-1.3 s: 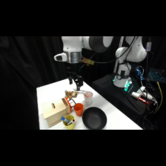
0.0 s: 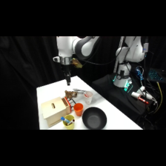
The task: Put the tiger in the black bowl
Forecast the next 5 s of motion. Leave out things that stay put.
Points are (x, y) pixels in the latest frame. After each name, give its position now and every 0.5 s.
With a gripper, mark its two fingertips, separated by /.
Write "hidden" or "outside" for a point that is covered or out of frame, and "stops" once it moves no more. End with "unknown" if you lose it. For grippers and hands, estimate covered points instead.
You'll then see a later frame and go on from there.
brown plush tiger: (71, 94) (71, 94) (71, 94) (71, 95) (71, 95) (71, 95) (72, 93) (74, 91) (78, 92) (87, 100) (92, 110)
black robot gripper: (68, 82)/(69, 85) (70, 86)/(71, 90) (72, 90)/(73, 94) (72, 93)/(73, 97) (71, 93)/(72, 97) (70, 94)/(71, 97) (72, 92)/(73, 94) (74, 89)/(75, 92) (77, 90)/(80, 92) (87, 98)/(90, 99) (92, 106)/(96, 108)

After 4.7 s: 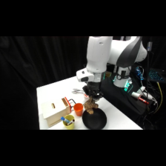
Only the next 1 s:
brown plush tiger: (92, 105) (93, 115) (94, 120)
black robot gripper: (91, 101)/(94, 103) (93, 110)/(97, 112) (90, 113)/(99, 118)

